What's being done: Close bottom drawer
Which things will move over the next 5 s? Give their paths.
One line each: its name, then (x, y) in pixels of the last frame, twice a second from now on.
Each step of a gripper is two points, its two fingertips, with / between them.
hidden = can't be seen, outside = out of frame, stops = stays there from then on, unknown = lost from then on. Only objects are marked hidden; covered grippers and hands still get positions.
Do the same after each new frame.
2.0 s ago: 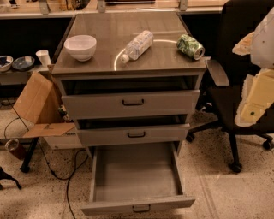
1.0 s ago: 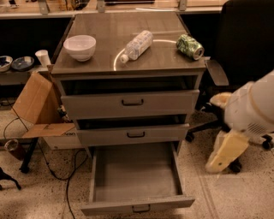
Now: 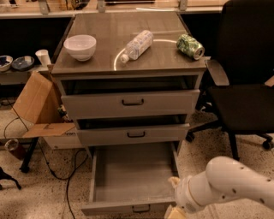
grey drawer with black handle: (137, 178) (137, 178) (137, 178) (137, 178) (137, 178) (137, 178) (137, 178) (137, 178) (137, 178) (137, 175) (137, 172)
robot gripper with yellow fingers: (169, 180)/(163, 217) (168, 181)/(160, 217) (172, 181)/(164, 217) (176, 186)/(168, 217) (176, 200)/(171, 217) (173, 211)/(170, 217) (163, 217)/(165, 217) (158, 217)/(161, 217) (156, 216)/(157, 217) (156, 212)/(157, 215) (156, 207)/(157, 211)

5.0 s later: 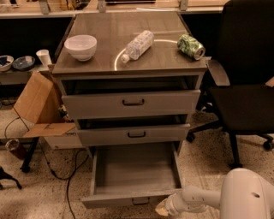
grey drawer with black handle: (137, 172) (136, 169) (136, 165) (135, 161) (135, 157) (135, 152) (134, 148) stops
robot gripper with yellow fingers: (156, 207)/(157, 211) (155, 201)/(156, 205) (155, 198)/(155, 201) (151, 188)/(151, 197) (152, 178)/(149, 201) (153, 171)/(147, 201) (153, 166)/(146, 199) (150, 168)/(146, 187) (146, 170)/(146, 176) (145, 166)/(145, 171) (143, 163)/(143, 168)

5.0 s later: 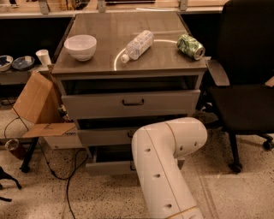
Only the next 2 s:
grey drawer with black handle: (134, 147) (134, 146) (134, 144) (134, 142) (134, 139)
robot gripper with yellow fingers: (143, 163)/(143, 168) (143, 162)/(142, 170) (145, 159)/(143, 173) (148, 157)/(145, 178) (152, 154)/(147, 182)

